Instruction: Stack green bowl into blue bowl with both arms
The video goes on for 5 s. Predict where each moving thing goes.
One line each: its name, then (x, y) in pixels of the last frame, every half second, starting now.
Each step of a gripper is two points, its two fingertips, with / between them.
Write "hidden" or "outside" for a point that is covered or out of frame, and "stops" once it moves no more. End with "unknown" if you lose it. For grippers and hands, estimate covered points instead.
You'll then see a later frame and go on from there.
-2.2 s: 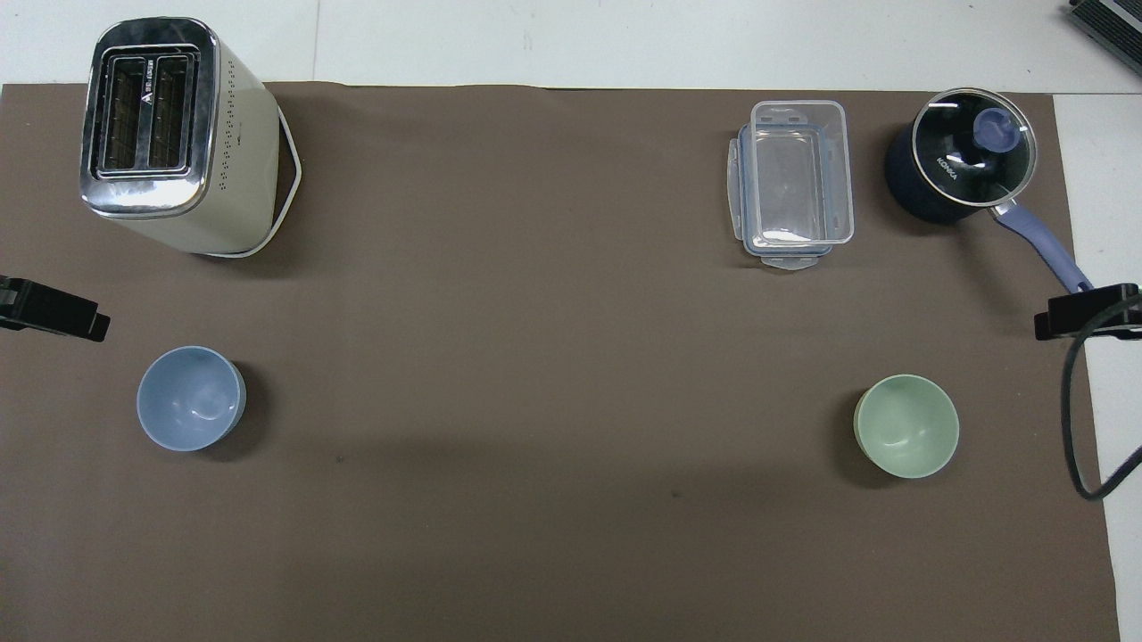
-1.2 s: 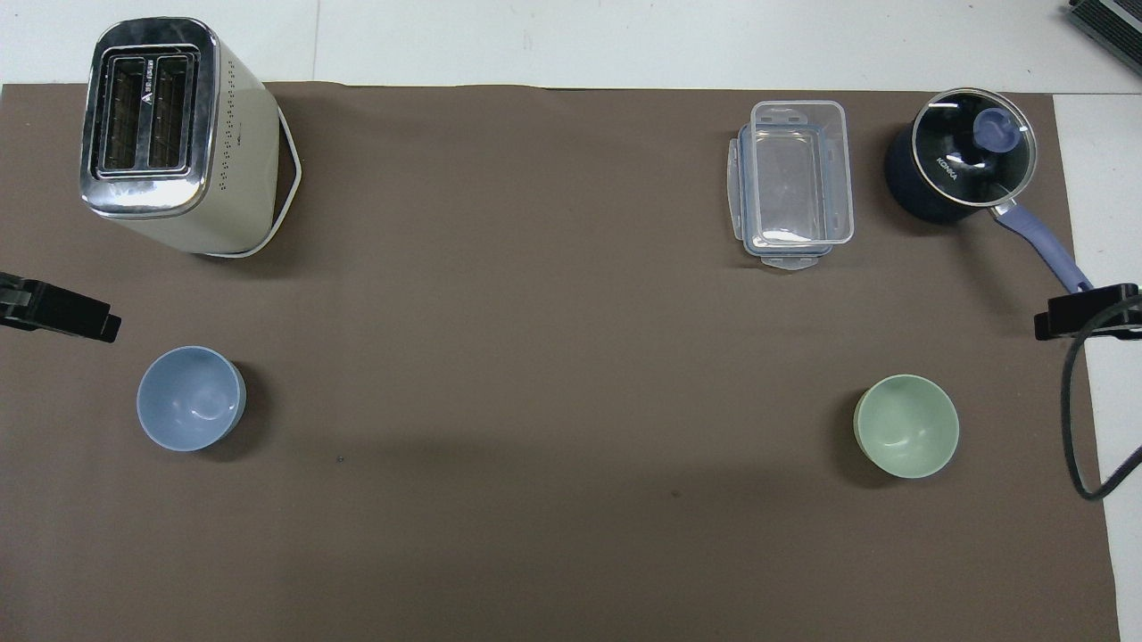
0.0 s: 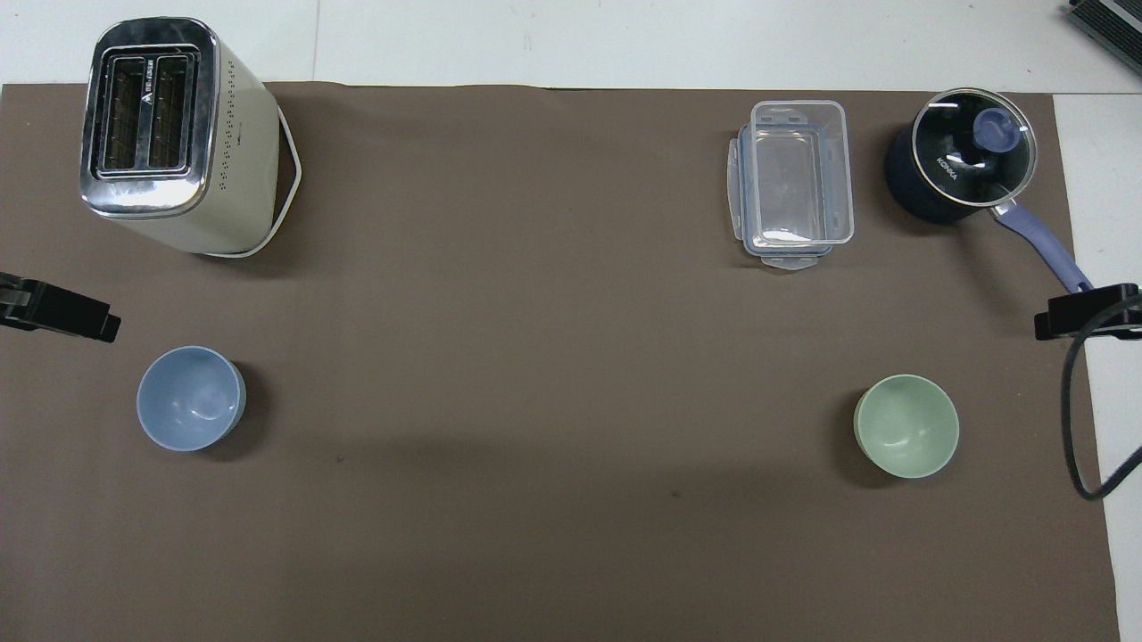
blue bowl: (191, 398) (191, 398) (191, 398) (191, 398) (191, 398) (191, 398) (191, 398) (191, 398) (192, 398) (198, 392) (291, 383)
robot's left gripper: (100, 327)/outside (100, 327)/outside (103, 330)/(1, 313) (131, 365)/(43, 348) (91, 385)/(15, 370) (88, 395)/(20, 380) (137, 387)/(78, 377) (160, 394)/(102, 386) (155, 395)/(140, 393) (149, 383)/(147, 382) (235, 370)/(232, 369)

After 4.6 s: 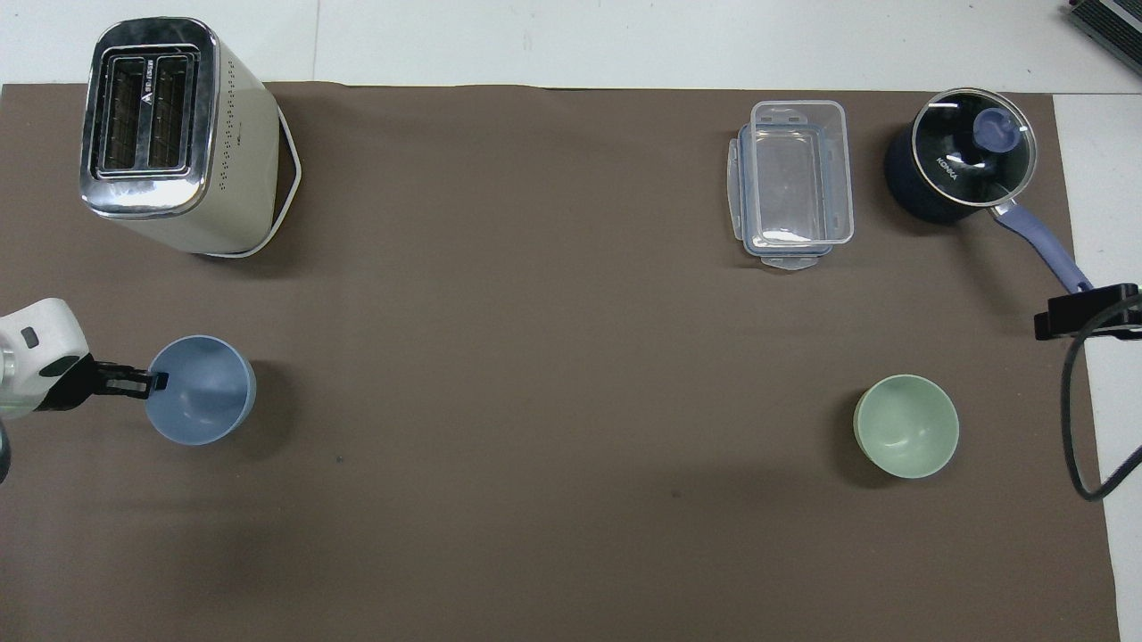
blue bowl: (200, 389) (305, 382) (461, 375) (549, 403) stops
green bowl: (906, 426) (906, 426) (906, 426) (906, 426) (906, 426) (906, 426) (906, 426) (906, 426) (906, 426) (914, 432) (935, 412)
robot's left gripper: (154, 379)/(151, 378) (255, 370)/(253, 369) (419, 369)/(416, 369) (504, 397)/(502, 396) (507, 402)/(504, 402) (516, 395)/(473, 394) (452, 345)/(383, 342) (295, 308)/(210, 303) (154, 294)/(61, 280) (147, 303)/(52, 287) (135, 315)/(39, 300)
robot's right gripper: outside/(1044, 325) outside/(1044, 325) outside/(1046, 325) outside/(1055, 325) (1084, 319)/(991, 321) (1046, 344)/(971, 357) (1026, 376)/(961, 392) (1004, 405)/(944, 420) (985, 416)/(937, 429) (958, 422)/(954, 423) (990, 399)/(987, 400)

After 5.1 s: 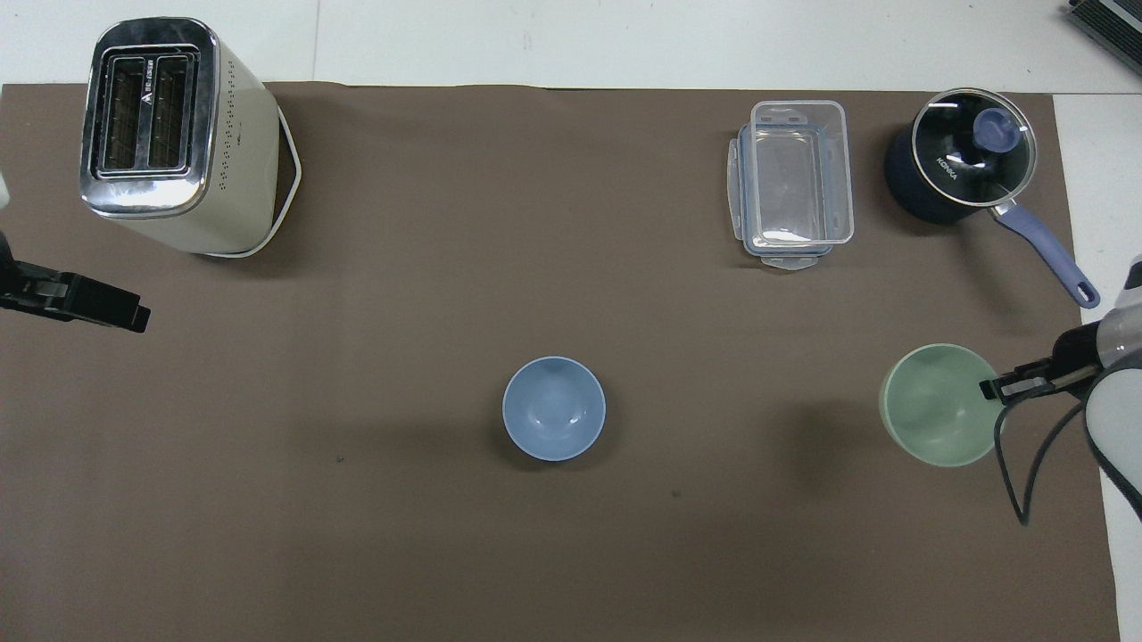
green bowl: (942, 405) (826, 391) (677, 418) (595, 417) (570, 417) (560, 417) (554, 414) (546, 417) (551, 415) stops
robot's right gripper: (991, 387)/(987, 388) (882, 378)/(878, 378) (736, 413)/(732, 414) (648, 416)/(644, 416) (623, 415)/(619, 415) (614, 417)/(611, 417) (607, 413)/(603, 413) (599, 414)/(596, 415) (603, 405)/(600, 405) (603, 406)/(599, 407) (622, 394)/(581, 400)

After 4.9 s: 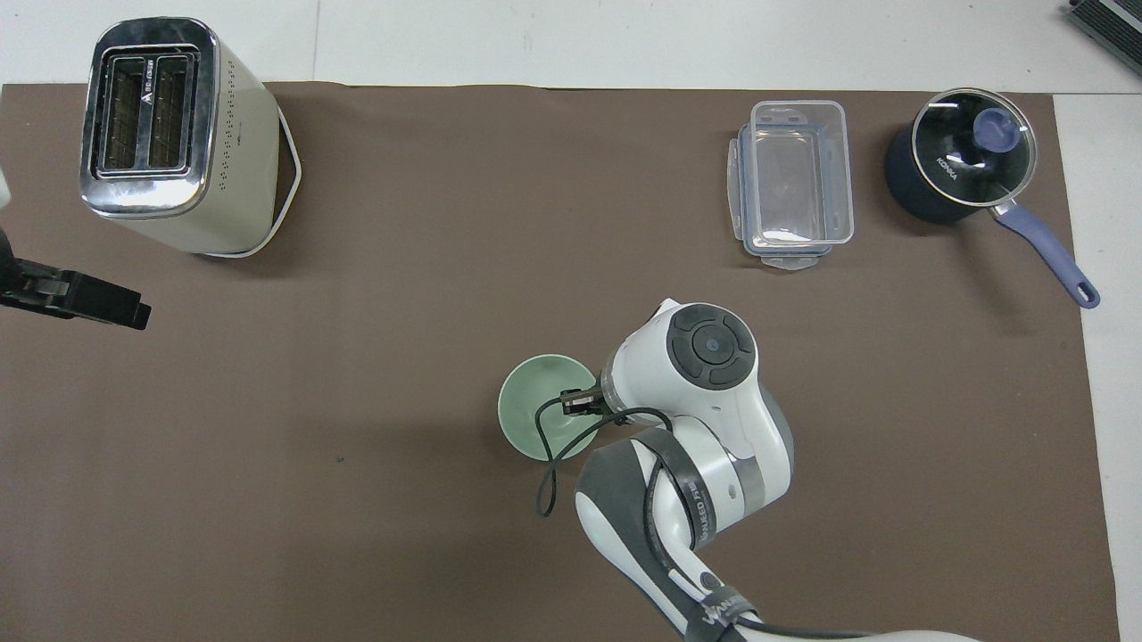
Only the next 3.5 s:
robot's right gripper: (614, 403)/(588, 407) (699, 344)/(630, 353) (847, 325)/(767, 324) (979, 320)/(886, 308) (1129, 319)/(1028, 304) outside/(1043, 313) outside/(1045, 324) outside/(1048, 325)

